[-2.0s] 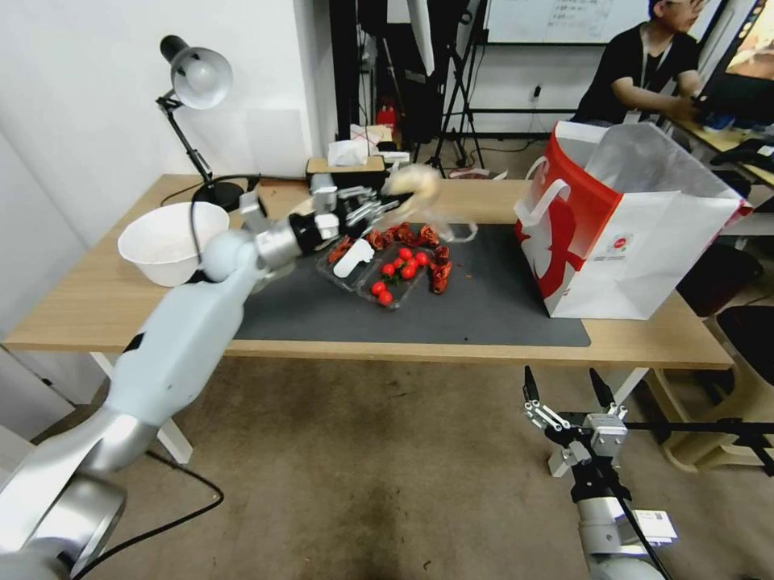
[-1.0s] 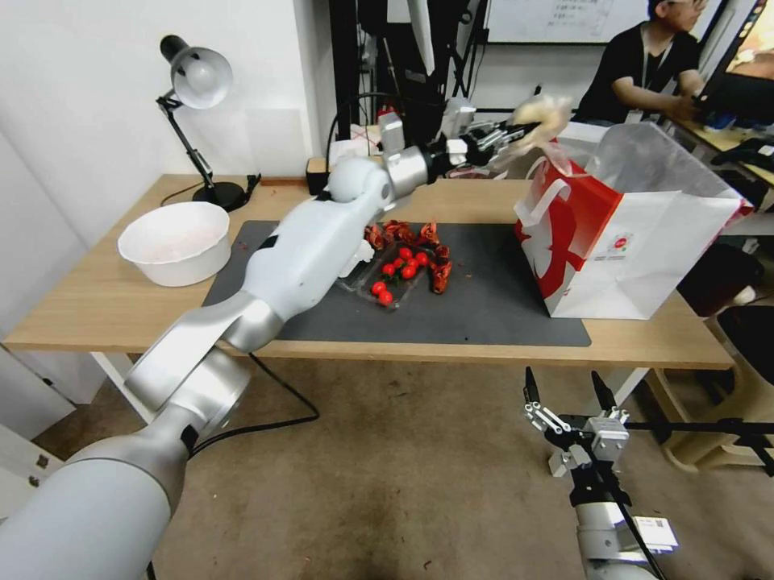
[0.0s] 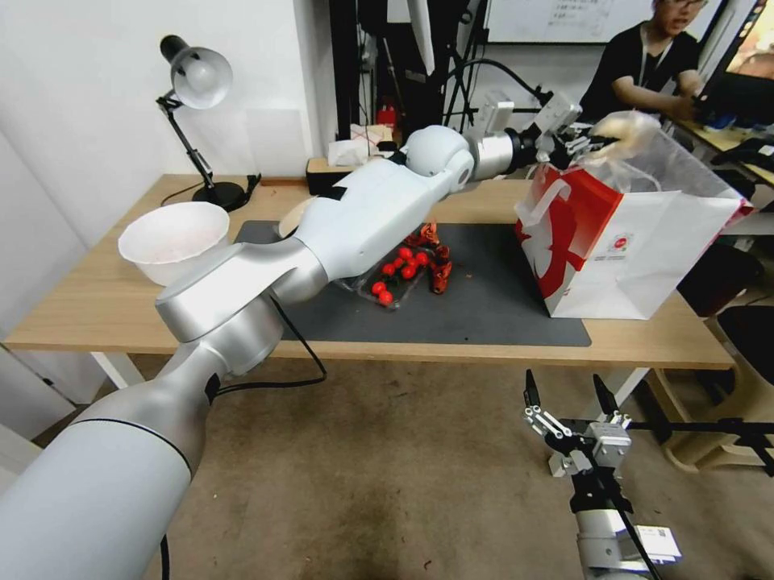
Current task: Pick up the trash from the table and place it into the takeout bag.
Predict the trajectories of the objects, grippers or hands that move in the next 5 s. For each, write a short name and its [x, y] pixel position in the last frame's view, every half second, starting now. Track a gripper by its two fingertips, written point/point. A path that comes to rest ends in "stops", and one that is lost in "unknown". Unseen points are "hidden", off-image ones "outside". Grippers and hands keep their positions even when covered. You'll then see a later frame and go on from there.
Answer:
robot's left gripper: [616, 128]/[618, 130] [604, 143]/[613, 158] [598, 125]/[625, 165] [550, 96]/[595, 129] [429, 96]/[484, 111] [380, 131]/[434, 143] [325, 169]/[377, 178] [279, 215]/[333, 221] [236, 274]/[292, 274] [231, 320]/[287, 313] [224, 326]/[282, 319]
robot's right gripper: [593, 375]/[528, 371] [595, 376]/[531, 372] [595, 376]/[531, 372] [595, 375]/[531, 372] [595, 376]/[531, 373] [594, 377]/[530, 374] [585, 379]/[522, 377] [577, 378]/[515, 377] [573, 374]/[511, 375] stops

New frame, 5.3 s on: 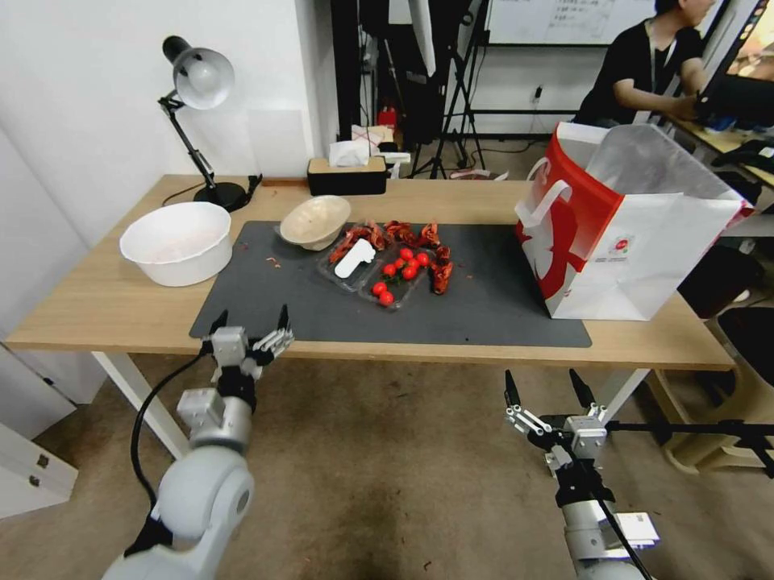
beige paper bowl: [314, 222] [314, 222] [314, 222] [314, 222] [315, 222] [319, 211] [331, 160] [389, 125] [471, 132] [533, 140] [594, 126]
robot's left gripper: [230, 310]/[286, 304] [257, 271]/[296, 247] [288, 254]/[315, 222] [297, 254]/[322, 221] [303, 250]/[319, 228] [302, 235]/[306, 230] [306, 231]/[306, 230] [322, 149]/[322, 149] [423, 150]/[423, 150] [485, 132]/[485, 132] [549, 97]/[549, 97]
robot's right gripper: [570, 371]/[508, 372] [578, 369]/[515, 370] [586, 369]/[522, 369] [588, 370]/[524, 370] [593, 373]/[530, 372] [590, 374]/[527, 373] [590, 376]/[527, 375] [589, 375]/[526, 373] [594, 379]/[530, 376] [601, 384]/[535, 380] [604, 383]/[537, 377]

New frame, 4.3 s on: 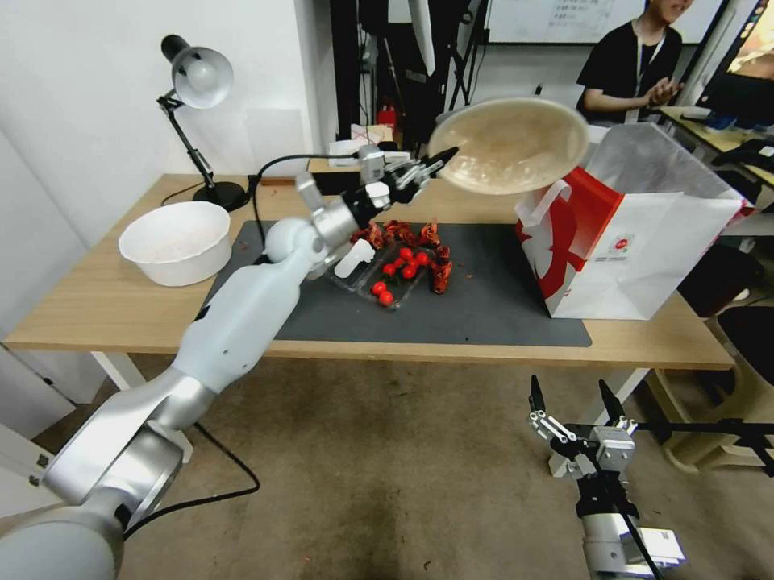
beige paper bowl: [509, 146] [570, 131] [620, 126] [616, 164] [601, 190] hidden hidden hidden hidden hidden hidden
robot's left gripper: [459, 148]/[460, 148] [524, 101]/[524, 101] [571, 119]/[571, 119] [582, 127]/[584, 130] [568, 115]/[592, 145] [484, 112]/[531, 144] [362, 148]/[413, 160] [303, 181]/[356, 192] [261, 239]/[315, 245] [243, 301]/[299, 305] [245, 335]/[302, 334]
robot's right gripper: [599, 382]/[534, 378] [602, 386]/[536, 380] [607, 383]/[540, 377] [608, 384]/[542, 378] [607, 385]/[541, 378] [606, 385]/[539, 379] [602, 385]/[536, 379] [601, 381]/[535, 376] [602, 377]/[535, 374] [594, 371]/[529, 370] [589, 357]/[526, 358]

